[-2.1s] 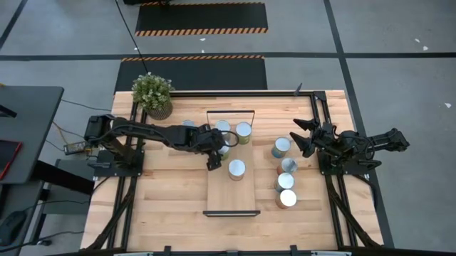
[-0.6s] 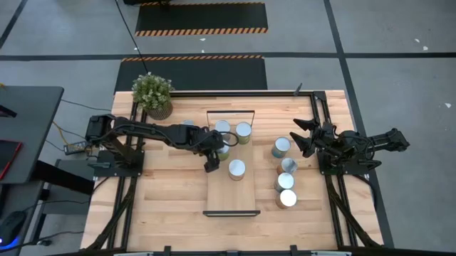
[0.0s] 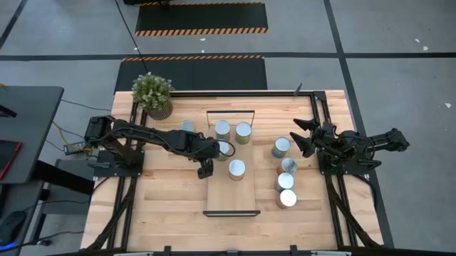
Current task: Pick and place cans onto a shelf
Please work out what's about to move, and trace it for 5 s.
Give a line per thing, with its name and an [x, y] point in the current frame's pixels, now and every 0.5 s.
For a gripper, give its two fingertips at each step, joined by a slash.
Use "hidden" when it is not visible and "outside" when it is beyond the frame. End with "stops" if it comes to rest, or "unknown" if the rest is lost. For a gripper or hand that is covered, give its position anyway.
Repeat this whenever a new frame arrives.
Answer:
green can: [222, 151] [231, 149] [231, 149] [234, 148] [237, 148] [239, 148] stops
robot's left gripper: [207, 150]/[211, 167] [222, 150]/[224, 168] [215, 138]/[219, 156] [220, 128]/[224, 145] [224, 126]/[227, 144] [228, 125]/[231, 143] [224, 125]/[227, 142] [192, 128]/[202, 143] [174, 137]/[187, 147] [181, 131]/[193, 140] [182, 128]/[194, 137]

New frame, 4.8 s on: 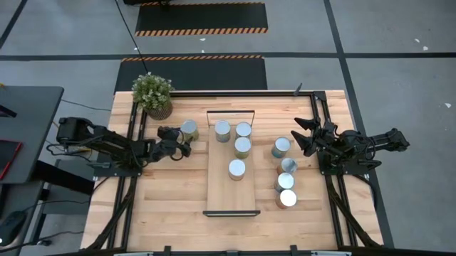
green can: [190, 131] [190, 130] [195, 136] [199, 142] [203, 149] [211, 150] [217, 150] stops
robot's left gripper: [181, 129]/[194, 138] [184, 126]/[196, 136] [187, 125]/[197, 134] [192, 124]/[200, 134] [203, 142]/[205, 154] [210, 141]/[211, 155] [217, 142]/[220, 155] stops

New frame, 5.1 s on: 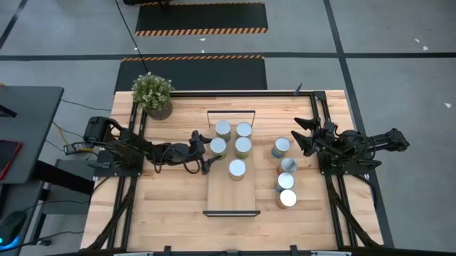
green can: [218, 149] [220, 152] [220, 152] [221, 153] [221, 153] [221, 152] [224, 150] [224, 150] [224, 150] [226, 146] [225, 142]
robot's left gripper: [217, 141]/[222, 156] [219, 144]/[223, 160] [220, 144]/[224, 159] [221, 137]/[225, 154] [211, 140]/[214, 157] [208, 141]/[214, 156] [210, 142]/[216, 156] [214, 155]/[218, 169] [218, 161]/[220, 175] [228, 158]/[230, 174] [227, 155]/[231, 170]

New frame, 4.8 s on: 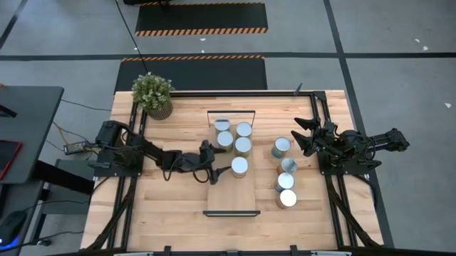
robot's left gripper: [226, 152]/[231, 167] [227, 159]/[230, 176] [225, 159]/[228, 176] [220, 151]/[222, 170] [202, 135]/[206, 154] [196, 134]/[199, 153] [196, 137]/[199, 156] [196, 137]/[199, 156] [197, 138]/[199, 157] [197, 140]/[200, 158] [200, 136]/[205, 152]
robot's right gripper: [291, 130]/[294, 118] [291, 130]/[294, 118] [291, 130]/[294, 118] [291, 130]/[294, 118] [294, 127]/[296, 117] [275, 143]/[278, 131] [249, 155]/[255, 137] [245, 155]/[251, 137] [252, 157]/[258, 140] [248, 151]/[255, 135] [254, 150]/[257, 133]

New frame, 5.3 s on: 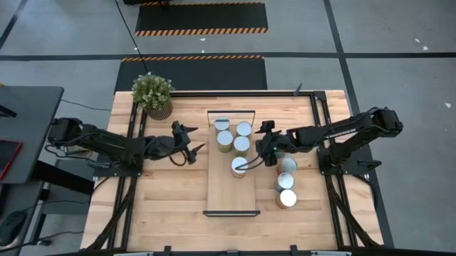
orange can: [239, 167] [239, 167] [239, 167] [239, 167] [239, 167] [239, 167] [239, 168] [238, 168] [237, 169] [234, 171] [230, 174]
robot's left gripper: [198, 129]/[206, 143] [199, 125]/[207, 139] [202, 129]/[209, 144] [202, 130]/[209, 144] [204, 136]/[209, 150] stops
robot's right gripper: [256, 151]/[255, 133] [250, 147]/[248, 130] [248, 152]/[250, 135] [244, 149]/[248, 132] [247, 160]/[249, 142] [250, 163]/[253, 145] [245, 163]/[246, 145] [247, 173]/[246, 154] [244, 162]/[243, 145] [242, 163]/[238, 147] [238, 179]/[234, 163]

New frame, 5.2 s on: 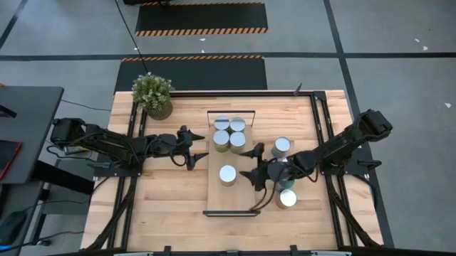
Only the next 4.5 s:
blue can: [281, 147] [281, 147] [281, 147] [282, 147] [281, 146] [264, 149] [244, 161] stops
robot's right gripper: [239, 171]/[239, 153] [256, 146]/[265, 132] [269, 145]/[281, 135] [275, 150]/[287, 140] [274, 148]/[284, 139] [258, 155]/[265, 142] [243, 173]/[242, 157] [242, 173]/[240, 156] [240, 170]/[238, 152] [247, 171]/[246, 153]

